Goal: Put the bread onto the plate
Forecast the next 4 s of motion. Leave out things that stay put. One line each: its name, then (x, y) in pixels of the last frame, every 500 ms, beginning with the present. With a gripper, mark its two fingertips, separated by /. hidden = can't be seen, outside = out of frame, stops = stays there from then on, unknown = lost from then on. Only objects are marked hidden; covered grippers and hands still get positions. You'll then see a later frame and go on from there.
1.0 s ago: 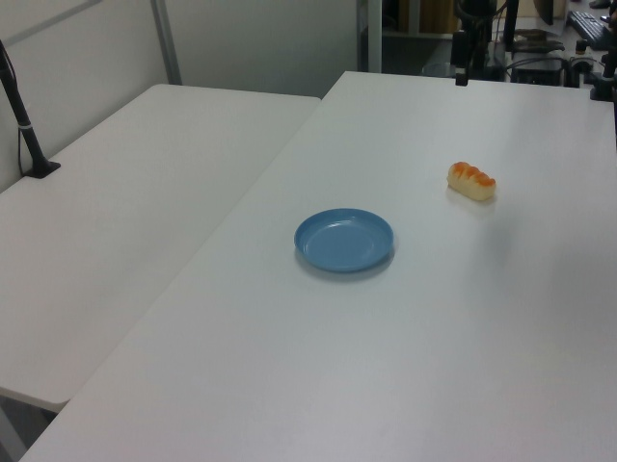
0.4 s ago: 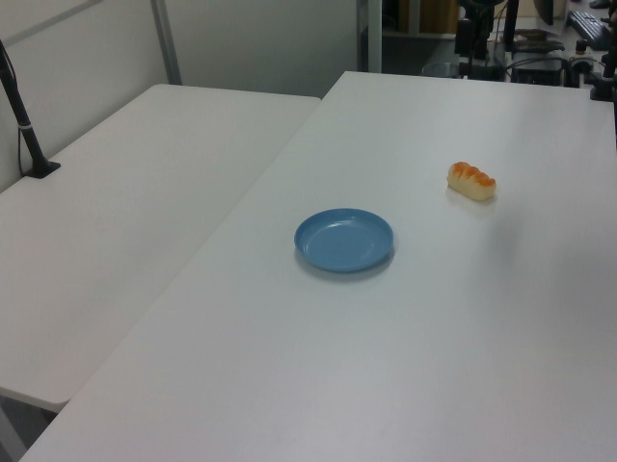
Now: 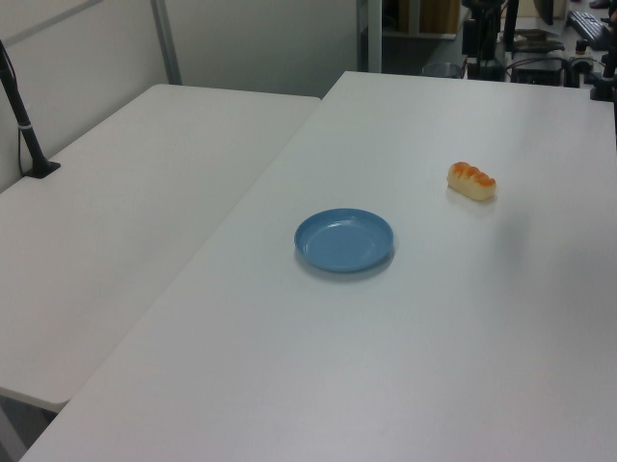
golden bread roll: (471, 181) (471, 181) (471, 181) (471, 181) (470, 176) (463, 192) (404, 172) (361, 215) (353, 229)
gripper: (489, 61)/(474, 76) (489, 95)/(471, 110) (491, 142)/(468, 161) (487, 165)/(463, 186) (471, 174)/(463, 181) (464, 203)/(457, 211) (403, 172)/(390, 178) (361, 214)/(342, 223) (356, 207)/(324, 223)

